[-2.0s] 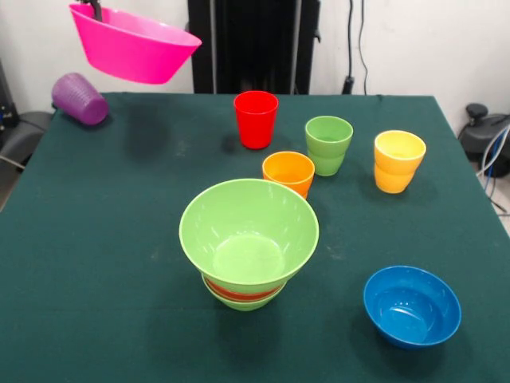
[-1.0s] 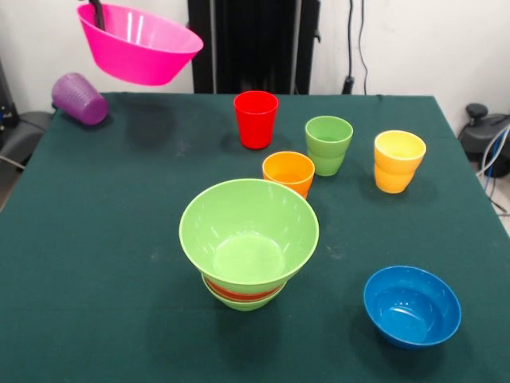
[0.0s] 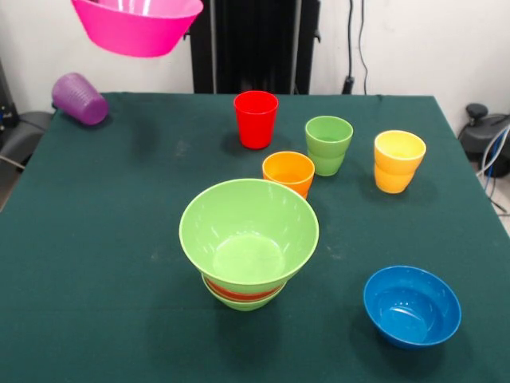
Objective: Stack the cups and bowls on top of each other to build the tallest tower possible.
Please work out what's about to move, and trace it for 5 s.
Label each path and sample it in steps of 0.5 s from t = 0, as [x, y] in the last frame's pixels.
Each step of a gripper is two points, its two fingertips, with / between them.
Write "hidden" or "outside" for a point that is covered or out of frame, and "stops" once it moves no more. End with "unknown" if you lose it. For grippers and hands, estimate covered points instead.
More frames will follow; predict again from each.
large pink bowl: [134, 15] [155, 0] [226, 0] [269, 15] [279, 27] [267, 30] [279, 38] [357, 49] [411, 69] [414, 90] [401, 104]
gripper: [92, 3]/[92, 3] outside outside [223, 13]/[223, 13] [222, 30]/[222, 30] [208, 29]/[208, 29] [211, 39]/[211, 39] [278, 56]/[278, 56] [338, 79]/[338, 79] [337, 106]/[337, 106] [317, 130]/[317, 130]

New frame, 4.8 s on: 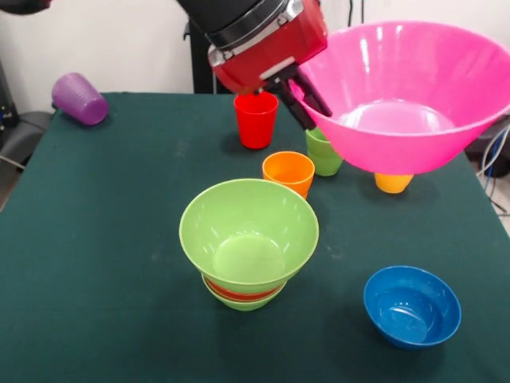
large pink bowl: [406, 97] [394, 114] [380, 117] [372, 124] [364, 130] [361, 139] [342, 131] [326, 135] [313, 149] [300, 162] [286, 174]
gripper: [323, 118]/[323, 118] [312, 138]/[312, 138] [297, 143]/[297, 143] [285, 147]/[285, 147] [275, 152]/[275, 152] [272, 165]/[272, 165] [261, 167]/[261, 167] [244, 171]/[244, 171] [226, 182]/[226, 182] [225, 209]/[225, 209] [215, 220]/[215, 220]

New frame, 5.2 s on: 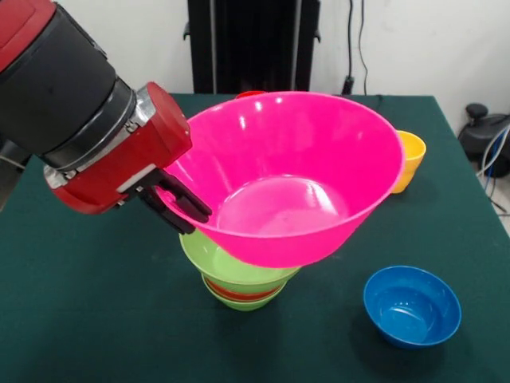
large pink bowl: [278, 178] [262, 152] [255, 167] [251, 167] [246, 173] [232, 178] [213, 183] [221, 177] [240, 155] [252, 144] [257, 141]
gripper: [203, 222]/[203, 222] [186, 198]/[186, 198] [174, 202]/[174, 202] [172, 205]/[172, 205] [168, 207]/[168, 207] [155, 207]/[155, 207] [136, 208]/[136, 208] [148, 200]/[148, 200] [170, 184]/[170, 184] [182, 174]/[182, 174] [184, 175]/[184, 175]

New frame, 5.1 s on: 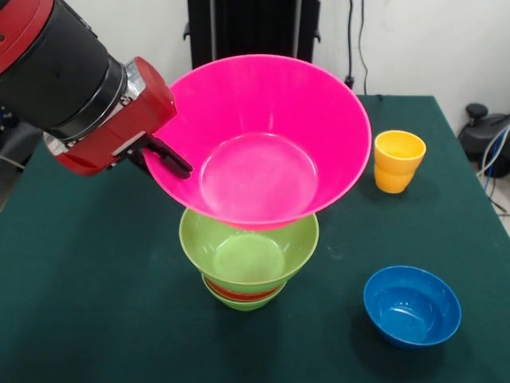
large pink bowl: [257, 141] [262, 146] [267, 149] [269, 150] [270, 149] [271, 152] [272, 161] [268, 171] [257, 179] [244, 182] [238, 183]
gripper: [184, 176]/[184, 176] [188, 184]/[188, 184] [197, 191]/[197, 191] [199, 191]/[199, 191] [209, 194]/[209, 194] [213, 196]/[213, 196] [213, 204]/[213, 204] [204, 212]/[204, 212] [190, 218]/[190, 218] [177, 221]/[177, 221] [171, 221]/[171, 221]

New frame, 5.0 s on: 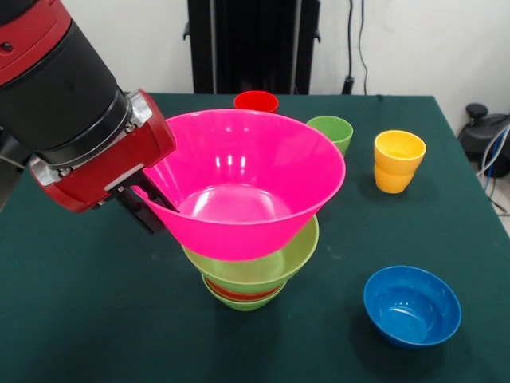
large pink bowl: [237, 184] [228, 184] [230, 180] [243, 163] [255, 148] [259, 147] [265, 147] [269, 148] [270, 149] [270, 152] [270, 159]
gripper: [171, 221]/[171, 221] [161, 220]/[161, 220] [162, 217]/[162, 217] [176, 199]/[176, 199] [188, 185]/[188, 185] [194, 185]/[194, 185] [201, 186]/[201, 186] [204, 185]/[204, 185] [205, 187]/[205, 187] [205, 193]/[205, 193] [204, 197]/[204, 197]

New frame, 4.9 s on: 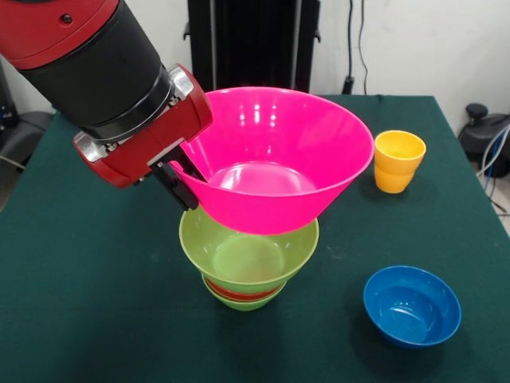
large pink bowl: [270, 159] [270, 160] [272, 164] [285, 177] [283, 187] [273, 209] [264, 225] [260, 227] [257, 219] [256, 215] [256, 211]
gripper: [204, 197]/[204, 197] [204, 197]/[204, 197] [206, 202]/[206, 202] [221, 217]/[221, 217] [219, 225]/[219, 225] [202, 247]/[202, 247] [195, 268]/[195, 268] [194, 269]/[194, 269] [195, 261]/[195, 261] [195, 259]/[195, 259] [194, 256]/[194, 256]

